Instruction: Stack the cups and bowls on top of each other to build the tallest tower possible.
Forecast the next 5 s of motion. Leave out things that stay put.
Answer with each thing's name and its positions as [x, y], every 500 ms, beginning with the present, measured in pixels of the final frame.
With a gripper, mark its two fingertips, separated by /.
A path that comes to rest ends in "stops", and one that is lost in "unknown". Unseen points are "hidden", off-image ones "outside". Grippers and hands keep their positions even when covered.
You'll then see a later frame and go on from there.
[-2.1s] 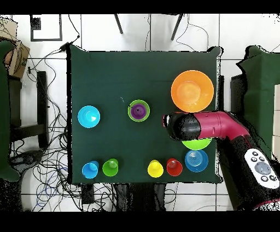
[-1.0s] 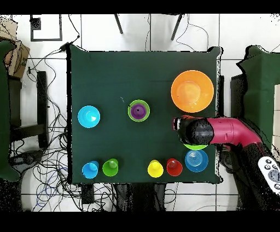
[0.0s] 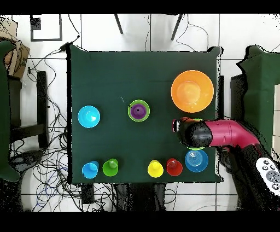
gripper: [179, 122]/[188, 123] [169, 119]/[177, 119] [165, 122]/[173, 122] [171, 124]/[179, 124] [175, 125]/[184, 125] [173, 127]/[181, 127] [171, 131]/[179, 131] [172, 134]/[180, 134] [173, 134]/[182, 134] [175, 135]/[183, 135] [176, 135]/[184, 135]

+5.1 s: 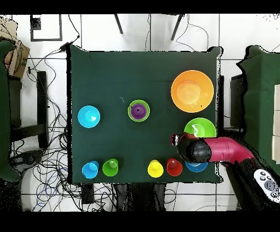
gripper: [176, 135]/[184, 135] [176, 135]/[184, 135] [178, 132]/[186, 132] [178, 133]/[186, 133] [180, 134]/[188, 135] [179, 135]/[187, 135] [178, 135]/[186, 135] [178, 134]/[186, 134] [180, 134]/[188, 134] [185, 135]/[193, 135] [185, 136]/[193, 135]

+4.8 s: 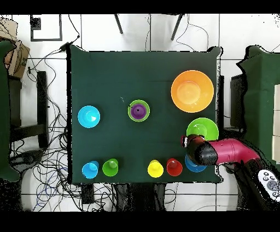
large green bowl: [203, 133] [200, 133] [202, 133] [204, 132] [208, 136] [213, 138] [208, 134] [188, 129] [177, 129] [179, 138] [179, 143]
gripper: [186, 136]/[194, 135] [181, 135]/[189, 133] [187, 135]/[188, 135] [190, 136]/[190, 135] [194, 136]/[194, 136] [199, 138]/[199, 138] [191, 133]/[191, 133] [172, 129]/[172, 129] [160, 130]/[160, 130] [164, 139]/[164, 139] [161, 145]/[170, 144]

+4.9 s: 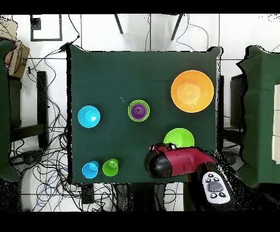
gripper: [162, 144]/[168, 144] [162, 144]/[170, 143] [168, 141]/[176, 141] [183, 140]/[192, 142] [183, 139]/[192, 141] [182, 144]/[191, 145] [184, 143]/[193, 144] [184, 142]/[192, 143] [182, 143]/[190, 144] [180, 143]/[189, 143] [182, 141]/[192, 142]

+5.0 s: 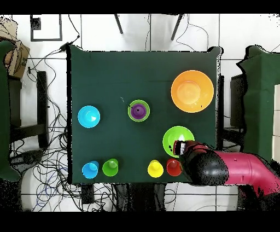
gripper: [182, 141]/[192, 142] [148, 135]/[158, 134] [126, 137]/[136, 136] [134, 134]/[144, 135] [126, 134]/[136, 134] [122, 134]/[131, 135] [122, 138]/[130, 139] [107, 137]/[116, 139] [95, 129]/[103, 132] [94, 118]/[103, 120] [100, 113]/[108, 115]

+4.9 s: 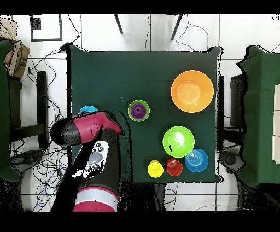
gripper: [99, 113]/[107, 116] [101, 114]/[109, 117] [91, 115]/[99, 118] [91, 114]/[99, 117] [108, 111]/[115, 114] [114, 109]/[121, 113] [108, 109]/[116, 112] [100, 109]/[108, 113] [99, 113]/[107, 116] [89, 127]/[97, 129] [79, 140]/[87, 140]

